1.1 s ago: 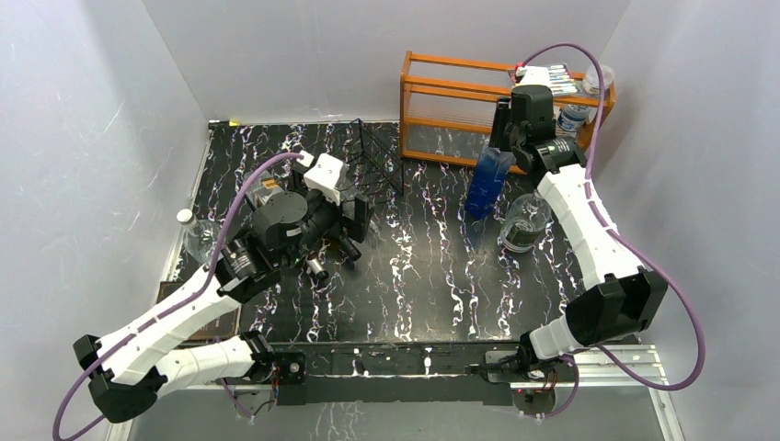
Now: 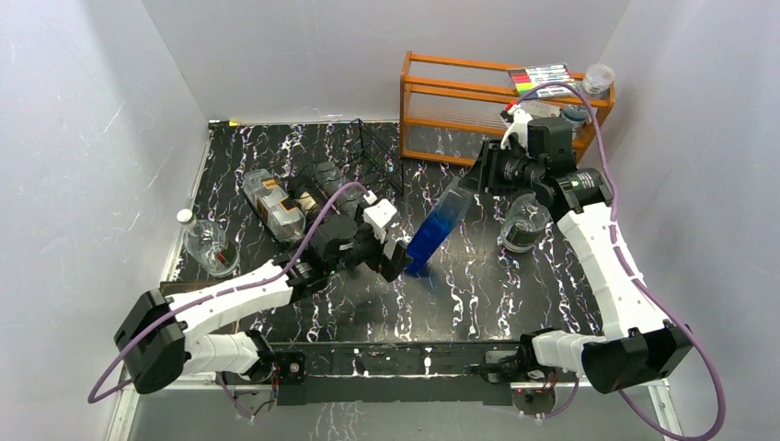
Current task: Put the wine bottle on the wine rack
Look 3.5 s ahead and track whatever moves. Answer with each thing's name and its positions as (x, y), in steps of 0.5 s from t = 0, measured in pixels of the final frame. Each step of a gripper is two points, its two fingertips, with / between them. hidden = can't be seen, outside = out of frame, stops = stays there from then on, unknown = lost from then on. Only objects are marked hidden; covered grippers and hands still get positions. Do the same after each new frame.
blue gradient glass bottle: (438, 227) (427, 242) (425, 253) (424, 253) (419, 251) (418, 239) (421, 221) (418, 211)
robot's left gripper: (387, 231)/(412, 257) (394, 233)/(414, 255) (406, 252)/(416, 274) (417, 254)/(428, 274) (421, 247)/(432, 269) (418, 250)/(425, 268) (408, 214)/(415, 238) (406, 190)/(409, 215)
robot's right gripper: (460, 181)/(473, 182) (446, 198)/(456, 195) (442, 198)/(450, 193) (440, 196)/(448, 192) (438, 197)/(445, 193) (437, 197)/(447, 193) (449, 161)/(470, 149) (451, 174)/(477, 166)

